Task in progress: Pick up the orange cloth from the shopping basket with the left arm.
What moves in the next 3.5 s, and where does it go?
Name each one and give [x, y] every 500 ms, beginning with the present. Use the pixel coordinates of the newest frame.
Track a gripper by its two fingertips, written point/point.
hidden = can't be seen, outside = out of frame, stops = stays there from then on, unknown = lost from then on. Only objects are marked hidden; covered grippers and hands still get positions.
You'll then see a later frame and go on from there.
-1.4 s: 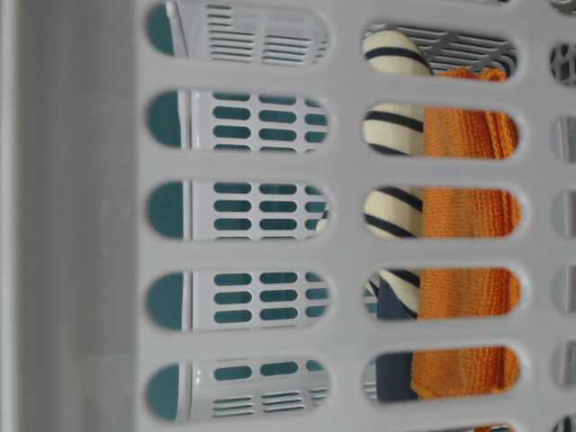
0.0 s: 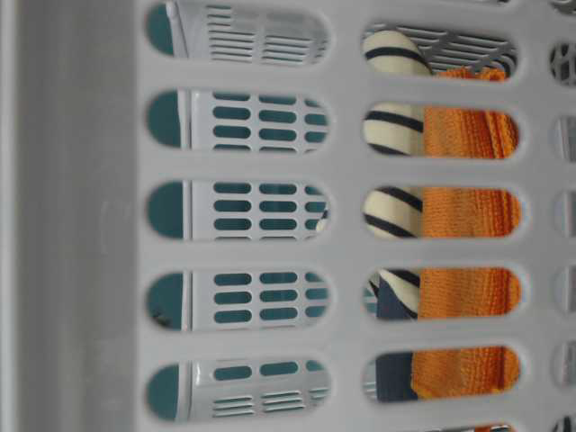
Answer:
orange cloth: [475, 243] [475, 243] [476, 243] [477, 243] [438, 243] [219, 234] hidden hidden
gripper: outside outside [468, 220]/[429, 252] [517, 220]/[488, 252] [466, 220]/[446, 246] outside outside outside

